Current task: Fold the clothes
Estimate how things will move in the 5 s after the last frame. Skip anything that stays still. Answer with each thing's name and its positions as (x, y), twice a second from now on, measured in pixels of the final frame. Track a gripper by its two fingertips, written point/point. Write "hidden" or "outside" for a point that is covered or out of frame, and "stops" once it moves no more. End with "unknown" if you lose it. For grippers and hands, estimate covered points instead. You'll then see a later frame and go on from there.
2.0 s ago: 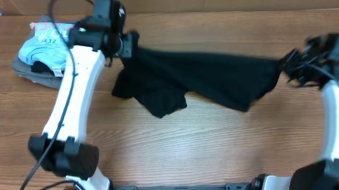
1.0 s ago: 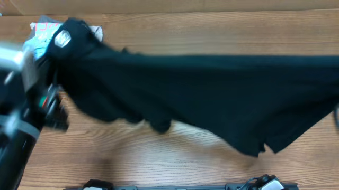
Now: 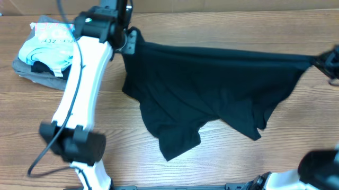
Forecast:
black t-shirt: (206, 89) (202, 87) (199, 85) (197, 84) (197, 84) (197, 84) (197, 84) (197, 84) (200, 85) stops
robot's left gripper: (122, 45)/(123, 45) (138, 24)/(139, 24) (128, 30)/(151, 32) (109, 37)/(141, 40) (129, 74)/(157, 80) (143, 107)/(167, 112) (143, 114)/(166, 118) (142, 119)/(166, 121) (142, 119)/(166, 120) (142, 125)/(166, 127) (148, 138)/(168, 144)
robot's right gripper: (312, 60)/(312, 60) (281, 28)/(282, 28) (267, 27)/(286, 38) (277, 30)/(299, 43) (272, 73)/(295, 87) (260, 105)/(272, 114) (256, 113)/(266, 121) (257, 118)/(258, 119) (280, 108)/(291, 121) (277, 97)/(289, 112) (263, 87)/(277, 101)

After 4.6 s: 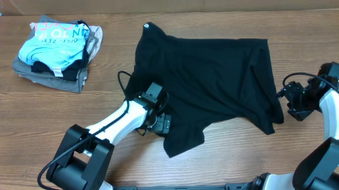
robot's left gripper: (143, 126)/(166, 129) (146, 139)/(167, 144) (158, 143)/(177, 149) (157, 152)/(166, 153) (158, 154)/(158, 154) (136, 139)/(136, 139) (130, 131)/(130, 131) (121, 117)/(121, 117) stops
robot's right gripper: (276, 95)/(288, 110) (263, 87)/(277, 101) (263, 87)/(277, 101) (263, 86)/(278, 100) (263, 85)/(277, 99) (256, 97)/(270, 110) (237, 117)/(252, 127) (232, 119)/(246, 126) (225, 126)/(236, 132) (239, 123)/(240, 123) (257, 103)/(265, 109)

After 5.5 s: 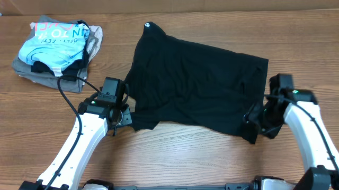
black t-shirt: (195, 86) (195, 86) (191, 85) (186, 85) (185, 92) (185, 95) stops
robot's left gripper: (119, 120)/(119, 120) (119, 120)/(119, 120) (117, 122)/(117, 122) (103, 112)/(103, 112) (101, 98)/(101, 98) (117, 85)/(117, 85) (127, 78)/(129, 78) (118, 52)/(144, 55) (134, 12)/(159, 18) (148, 30)/(168, 35) (151, 33)/(166, 37)
robot's right gripper: (244, 122)/(259, 132) (238, 132)/(252, 144) (245, 141)/(245, 141) (265, 124)/(265, 124) (269, 126)/(269, 126) (263, 113)/(263, 113) (255, 114)/(256, 114) (255, 102)/(265, 109) (259, 74)/(278, 87) stops

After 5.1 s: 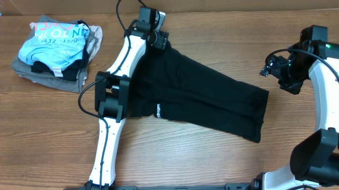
black t-shirt: (183, 94) (184, 93) (184, 92) (184, 92) (187, 89) (189, 85) (190, 87) (190, 93) (190, 96) (192, 97) (194, 97)
robot's left gripper: (151, 36)/(166, 40) (152, 46)/(152, 46) (145, 34)/(145, 34) (145, 35)/(145, 35) (144, 34)/(144, 34) (143, 35)/(143, 35) (135, 41)/(135, 41) (138, 75)/(138, 75) (122, 98)/(136, 101) (117, 78)/(140, 81) (107, 47)/(135, 48)
robot's right gripper: (261, 74)/(280, 86) (260, 72)/(278, 83) (241, 82)/(254, 90) (240, 88)/(250, 95) (246, 87)/(246, 87) (256, 71)/(256, 71) (264, 63)/(264, 63) (261, 81)/(261, 81) (263, 89)/(277, 100) (249, 89)/(265, 99) (256, 100)/(257, 100)

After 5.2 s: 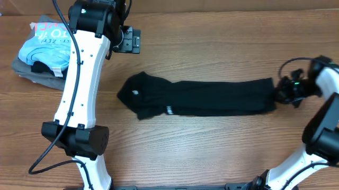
black t-shirt: (195, 98) (208, 97) (193, 98) (193, 98) (193, 98) (193, 98) (193, 98) (194, 98) (194, 98) (175, 90) (185, 92)
robot's left gripper: (104, 45)/(133, 46) (101, 41)/(132, 41) (102, 41)/(132, 42) (121, 59)/(147, 60) (133, 91)/(155, 91) (132, 80)/(155, 81) (136, 91)/(157, 92) (144, 95)/(157, 97) (150, 98)/(150, 98) (137, 76)/(137, 76) (174, 72)/(174, 72)
robot's right gripper: (272, 97)/(272, 97) (269, 84)/(269, 85) (213, 88)/(218, 89) (205, 80)/(223, 84) (213, 78)/(235, 83) (214, 79)/(237, 84) (214, 79)/(237, 84) (214, 79)/(237, 84) (224, 82)/(224, 82) (213, 91)/(213, 91) (212, 96)/(212, 96)

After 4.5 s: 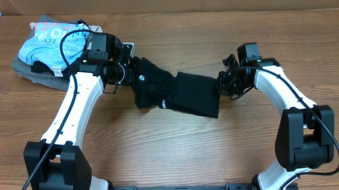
black t-shirt: (175, 90) (185, 92) (192, 93) (199, 93) (198, 92) (198, 92) (198, 92) (202, 94) (209, 96) (216, 98) (218, 98)
robot's left gripper: (137, 76)/(137, 76) (174, 72)/(174, 72) (214, 86)/(214, 86) (219, 87)/(220, 87) (207, 69)/(229, 79) (124, 20)/(156, 23) (123, 33)/(153, 37) (123, 34)/(153, 38) (123, 35)/(152, 39) (123, 35)/(153, 40) (135, 44)/(162, 48)
robot's right gripper: (213, 91)/(213, 91) (212, 96)/(212, 96) (211, 95)/(211, 95) (228, 74)/(228, 74) (252, 58)/(259, 65) (207, 75)/(219, 76) (186, 84)/(198, 79) (193, 88)/(194, 88) (213, 94)/(213, 94) (231, 101)/(237, 102) (237, 79)/(257, 86)

